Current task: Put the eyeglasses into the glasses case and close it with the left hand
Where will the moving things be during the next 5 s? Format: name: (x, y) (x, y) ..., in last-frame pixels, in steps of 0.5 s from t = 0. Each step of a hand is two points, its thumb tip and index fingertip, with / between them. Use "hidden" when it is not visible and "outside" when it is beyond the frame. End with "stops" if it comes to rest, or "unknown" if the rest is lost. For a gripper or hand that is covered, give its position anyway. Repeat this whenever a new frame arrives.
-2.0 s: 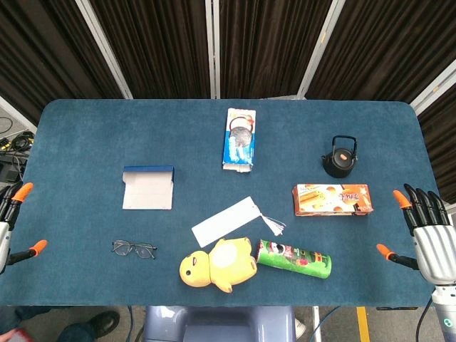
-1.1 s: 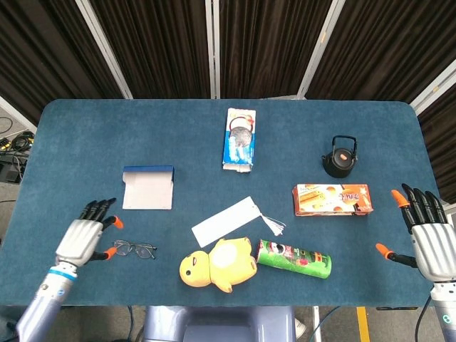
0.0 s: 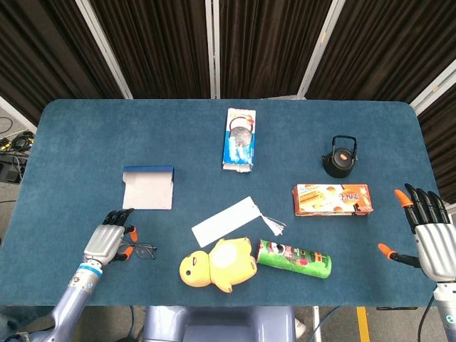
thin-framed eyeglasses: (134, 249) (134, 249) (133, 249) (139, 216) (149, 186) (150, 181) (154, 183) (155, 183) (155, 183) (152, 182) (145, 179)
left robot hand: (132, 247)/(135, 241) (133, 248)/(134, 245) (133, 247)/(133, 245) (137, 217)/(138, 214) (147, 188)/(147, 186) (147, 182)/(147, 180) (148, 187)/(147, 149) (160, 194)/(163, 149) (173, 194)/(178, 150) (173, 190)/(176, 147) (165, 183)/(165, 139)
right robot hand: (379, 244)/(395, 190) (380, 244)/(397, 190) (380, 244)/(397, 190) (379, 244)/(396, 190) (380, 241)/(398, 187) (383, 239)/(400, 185) (383, 239)/(400, 185) (383, 239)/(400, 185) (385, 238)/(405, 184) stops

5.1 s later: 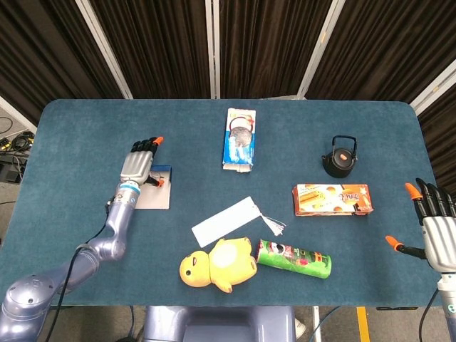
left robot hand: (163, 181)/(162, 138) (155, 185)/(157, 140) (151, 188)/(155, 145) (152, 187)/(154, 144) (152, 183)/(152, 140) (145, 188)/(148, 148) (135, 203)/(141, 171) (133, 212)/(138, 186) (139, 211)/(143, 187) stops

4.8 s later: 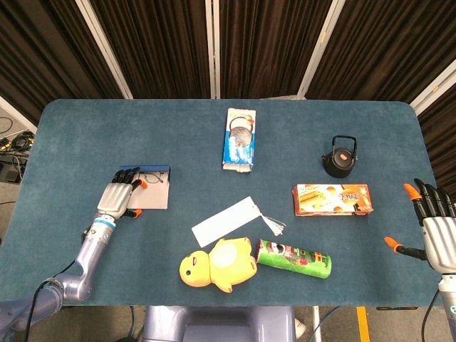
thin-framed eyeglasses: (143, 177) (143, 176) (144, 174) (145, 171) (143, 176) (139, 191) (132, 211) hidden hidden hidden hidden
blue glasses case: (144, 187) (144, 186) (145, 182) (145, 177) (145, 180) (141, 192) (133, 211) stops
left robot hand: (141, 210)/(146, 187) (141, 209)/(146, 186) (140, 203)/(145, 185) (139, 195)/(145, 185) (137, 195)/(140, 192) (128, 202)/(131, 200) (122, 215)/(125, 212) (127, 209)/(131, 204) (129, 212)/(135, 174) (130, 219)/(141, 179) (132, 221)/(141, 198)

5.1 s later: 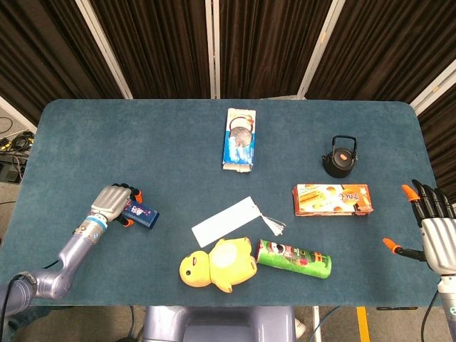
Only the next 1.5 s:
left robot hand: (133, 222)/(140, 202) (131, 220)/(138, 202) (128, 218)/(139, 173) (88, 213)/(83, 158)

